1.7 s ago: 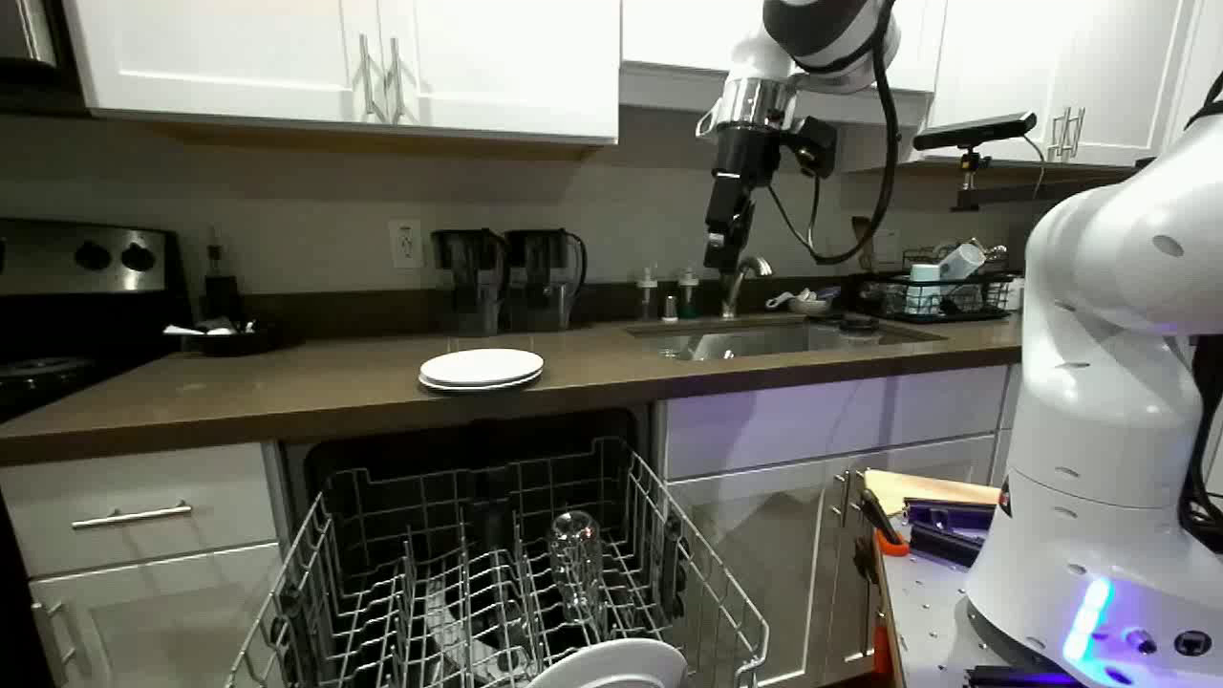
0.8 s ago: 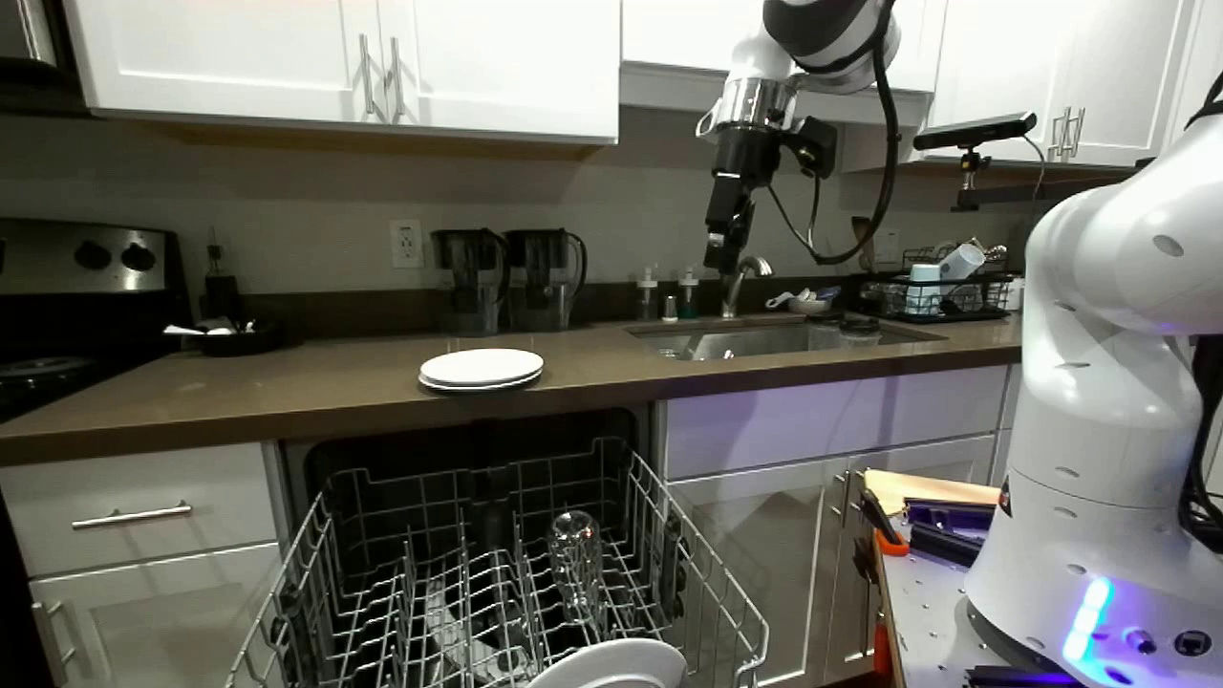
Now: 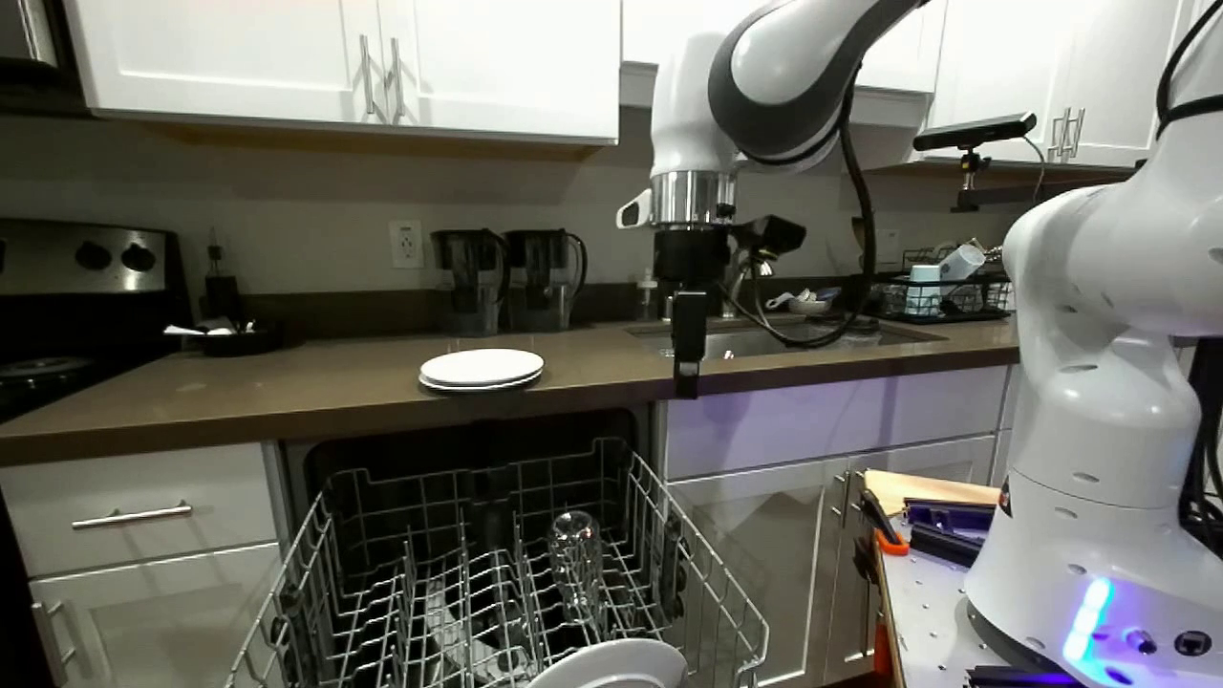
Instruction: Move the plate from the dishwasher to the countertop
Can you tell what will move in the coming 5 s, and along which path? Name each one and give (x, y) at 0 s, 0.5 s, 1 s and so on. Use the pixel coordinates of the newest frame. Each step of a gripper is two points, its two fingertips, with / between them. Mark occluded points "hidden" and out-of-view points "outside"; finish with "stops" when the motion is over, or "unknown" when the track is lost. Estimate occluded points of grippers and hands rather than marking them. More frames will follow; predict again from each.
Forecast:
white plate: (598, 686) (598, 686) (598, 686) (598, 686) (598, 686) (598, 686) (598, 686) (584, 658) (558, 599) (516, 529) (476, 449)
gripper: (685, 381)/(687, 397) (614, 448)/(633, 490) (611, 556)/(643, 619) (587, 598)/(619, 666) (579, 637)/outside (603, 679)/outside (609, 679)/outside (594, 643)/(596, 653) (577, 577)/(579, 586) (539, 511)/(542, 521) (497, 442)/(498, 453)

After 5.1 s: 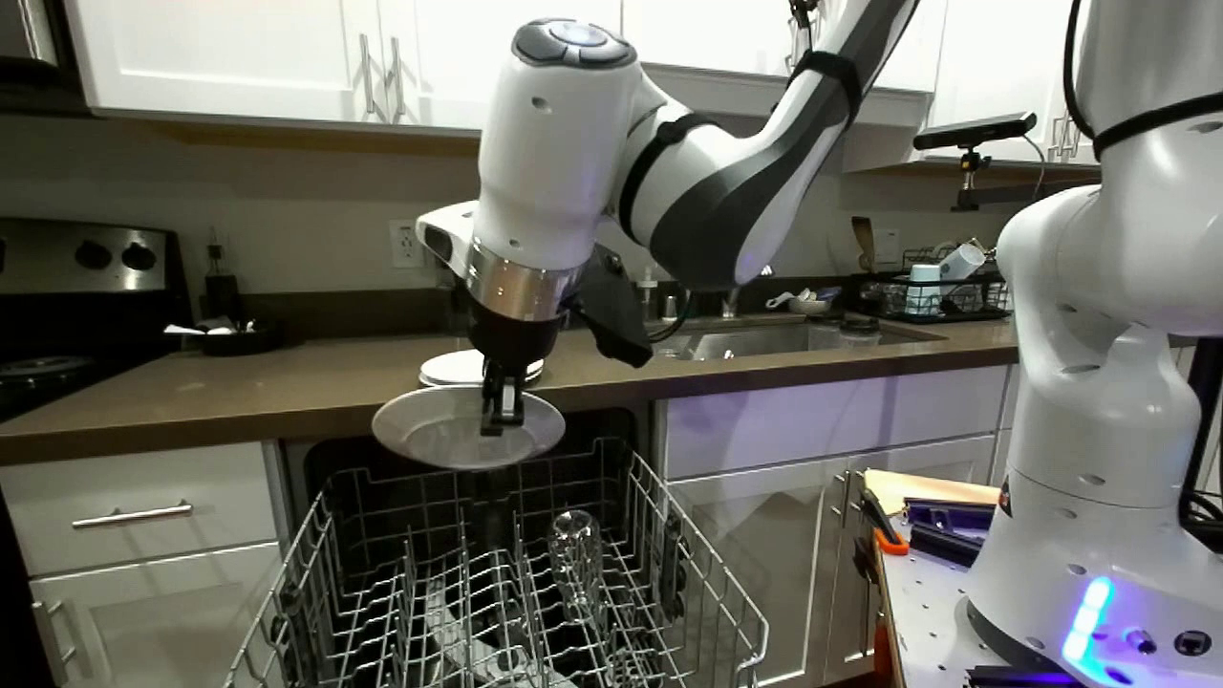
white plate: (468, 426) (461, 372) (456, 360) (451, 350) (464, 352) (474, 356) stops
gripper: (490, 421)/(490, 432) (474, 370)/(473, 380) (456, 358)/(454, 368) (450, 348)/(448, 358) (459, 347)/(457, 356) (459, 353)/(457, 361) (467, 348)/(464, 356) (476, 352)/(473, 360) (479, 349)/(475, 361) (484, 344)/(475, 373) (486, 340)/(475, 375)

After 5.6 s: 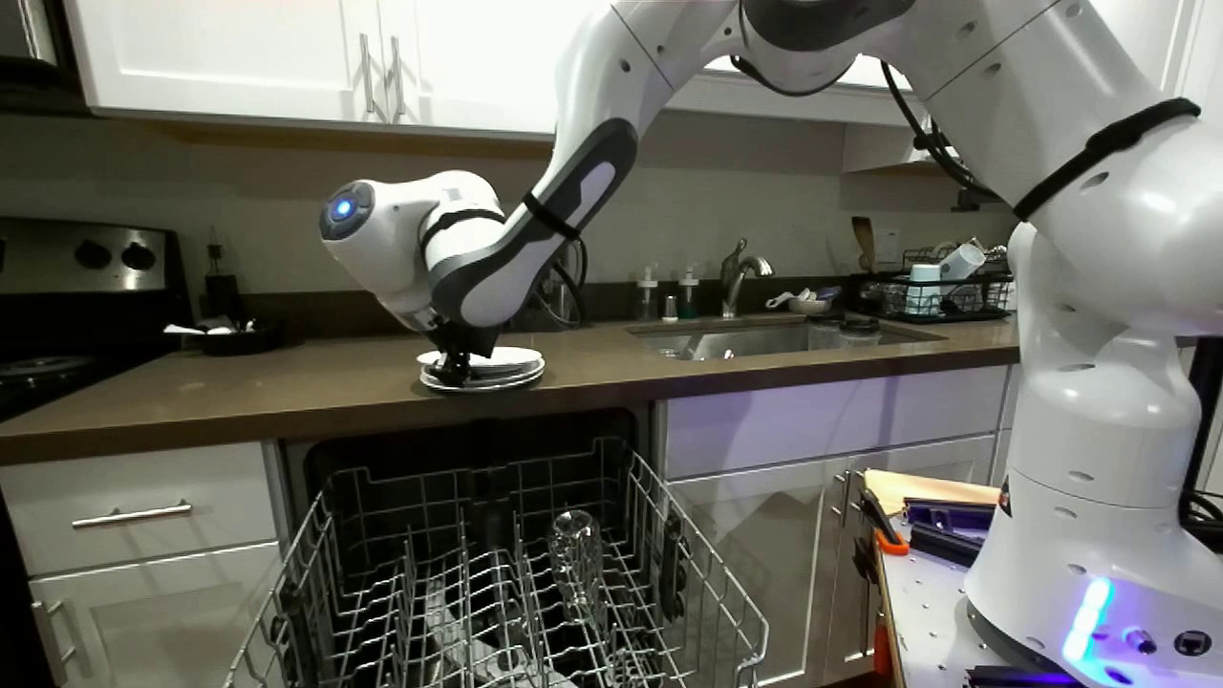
gripper: (489, 338)/(474, 378) (487, 336)/(469, 380) (489, 332)/(471, 378) (491, 330)/(472, 377) (489, 325)/(470, 372) (484, 333)/(464, 379) (482, 333)/(460, 378) (478, 339)/(455, 383) (479, 338)/(455, 380) (501, 345)/(476, 383) (530, 377)/(509, 408)

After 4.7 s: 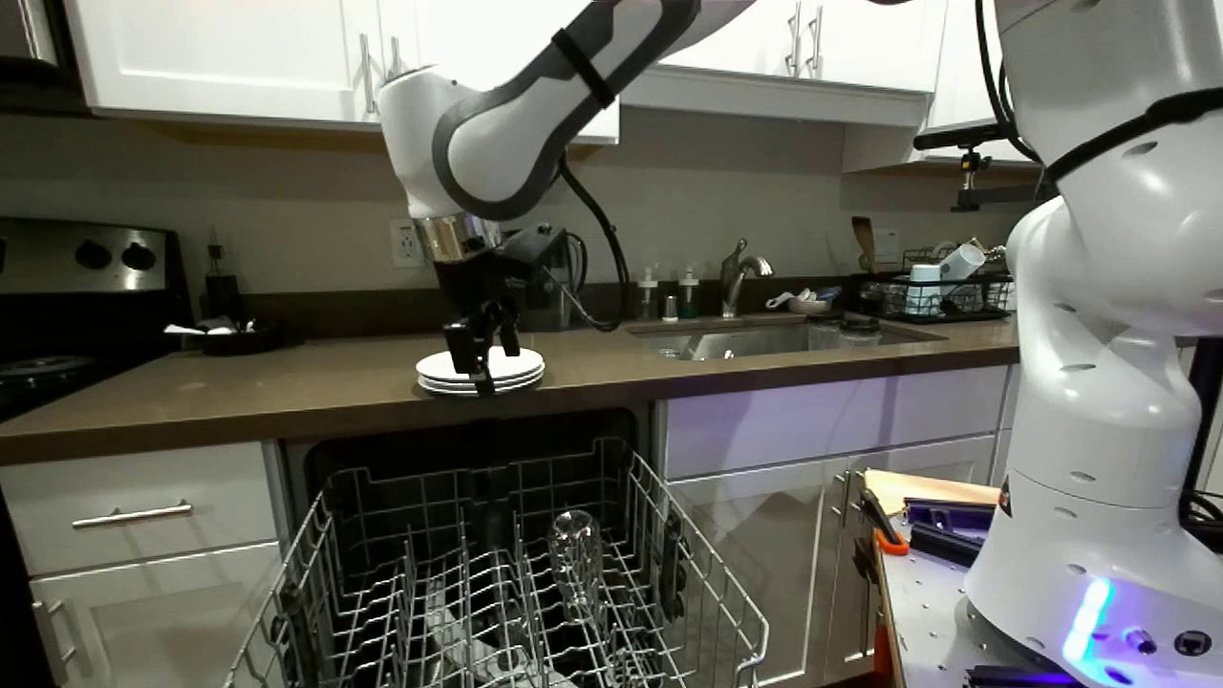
gripper: (513, 357)/(488, 392) (530, 386)/(513, 415) (510, 414)/(497, 445) (485, 418)/(470, 450) (479, 406)/(468, 441) (475, 403)/(463, 442) (477, 395)/(466, 438) (476, 382)/(464, 424) (480, 377)/(467, 420) (478, 380)/(465, 422) (473, 392)/(456, 433)

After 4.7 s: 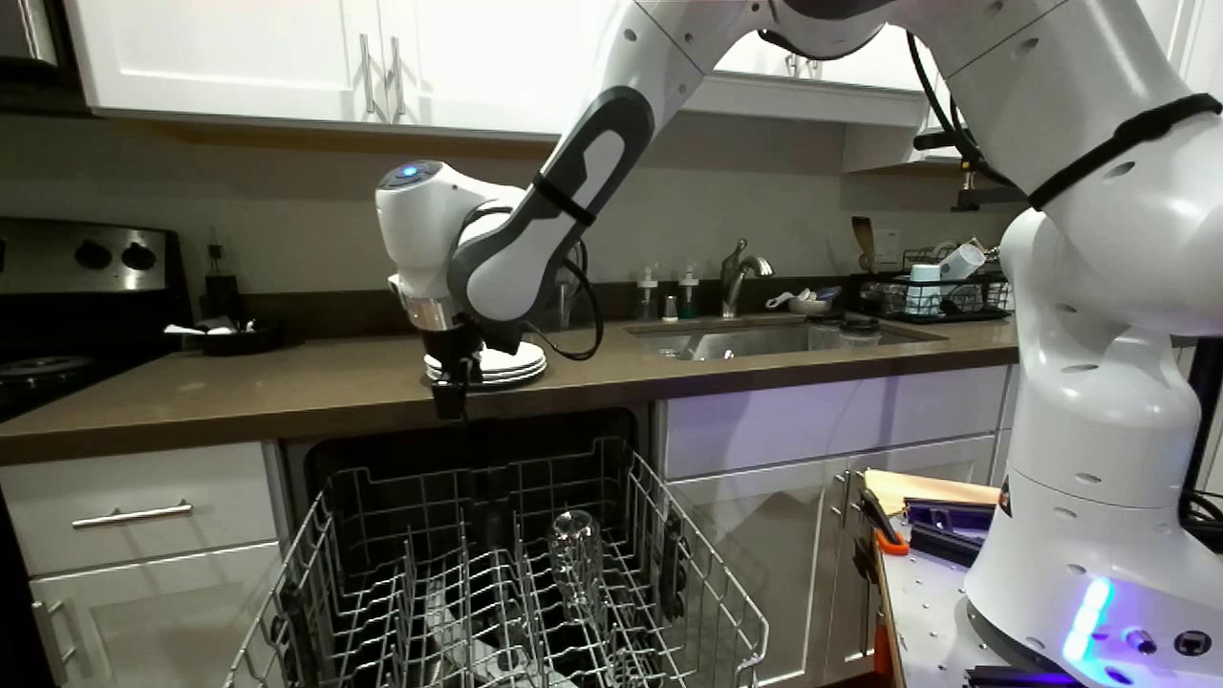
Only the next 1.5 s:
gripper: (476, 383)/(462, 426) (481, 408)/(464, 446) (545, 376)/(535, 403) (590, 343)/(585, 361)

